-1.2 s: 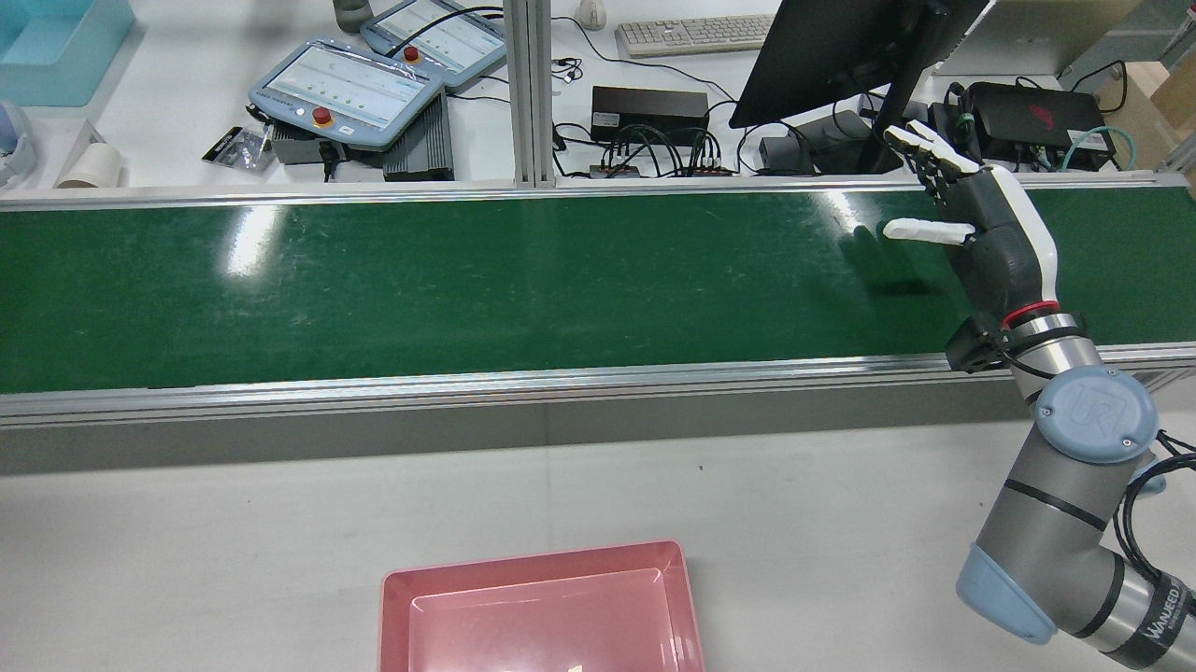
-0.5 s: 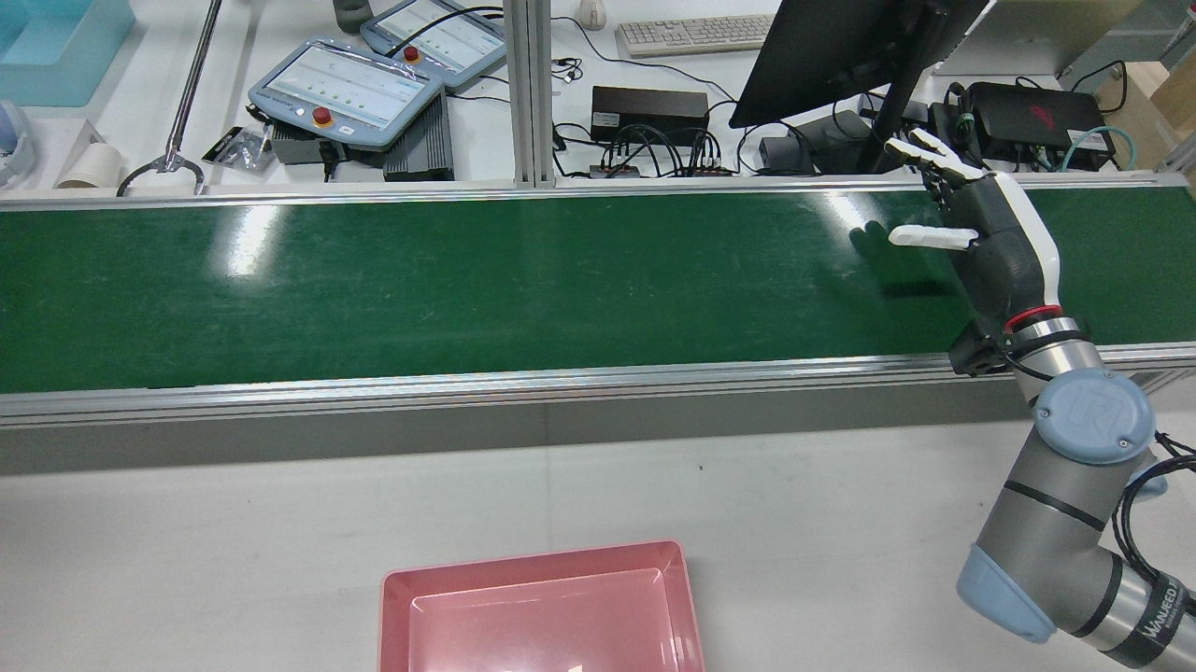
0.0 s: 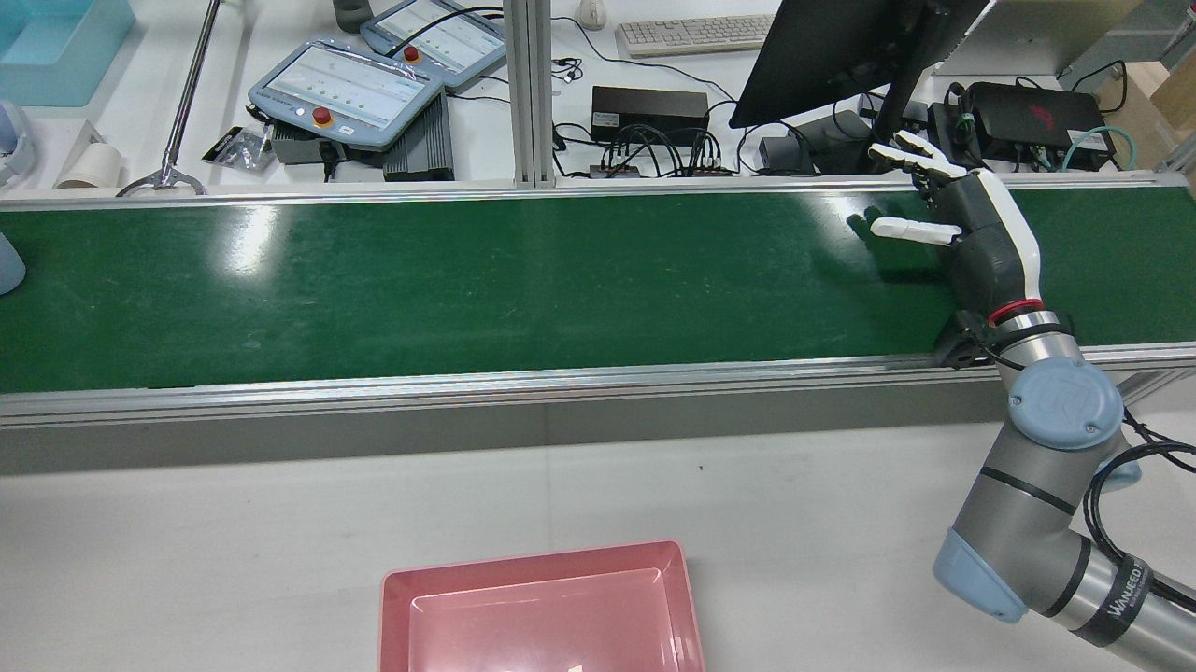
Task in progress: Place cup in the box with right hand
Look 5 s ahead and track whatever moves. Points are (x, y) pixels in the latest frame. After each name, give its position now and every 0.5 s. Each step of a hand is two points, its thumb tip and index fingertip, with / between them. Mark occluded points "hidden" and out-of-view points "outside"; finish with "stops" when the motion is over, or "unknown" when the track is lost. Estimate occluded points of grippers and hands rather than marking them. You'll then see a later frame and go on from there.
blue plastic cup: (6, 263) (55, 239) (146, 236) (238, 233) (329, 230) (419, 228) (509, 224) (600, 222) (684, 221) (767, 218) (847, 216)
five-fingered robot hand: (875, 226)/(873, 147) (876, 224)/(873, 142) (882, 219)/(878, 135) (891, 201)/(890, 119) (893, 197)/(890, 117) (878, 214)/(874, 135) (870, 225)/(865, 147) (869, 232)/(861, 154) (861, 237)/(856, 165) stops

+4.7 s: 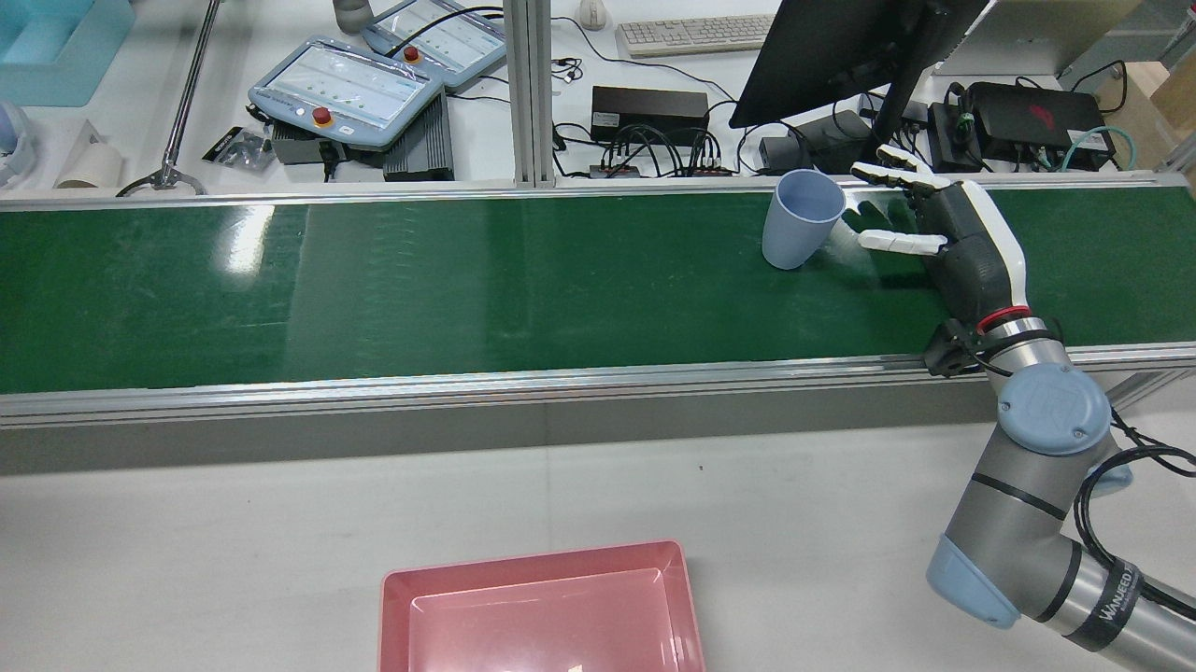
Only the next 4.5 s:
blue plastic cup: (802, 217) (877, 215) (915, 205) (921, 185) (836, 232) (689, 419) (610, 569) (595, 586) (589, 637) hidden
five-fingered robot hand: (861, 239)/(854, 168) (864, 243)/(856, 168) (873, 241)/(877, 168) (876, 221)/(879, 155) (796, 276)/(779, 207) (665, 483)/(621, 400) (612, 644)/(539, 545) (602, 663)/(519, 549) (614, 668)/(519, 503) (745, 504)/(657, 345)

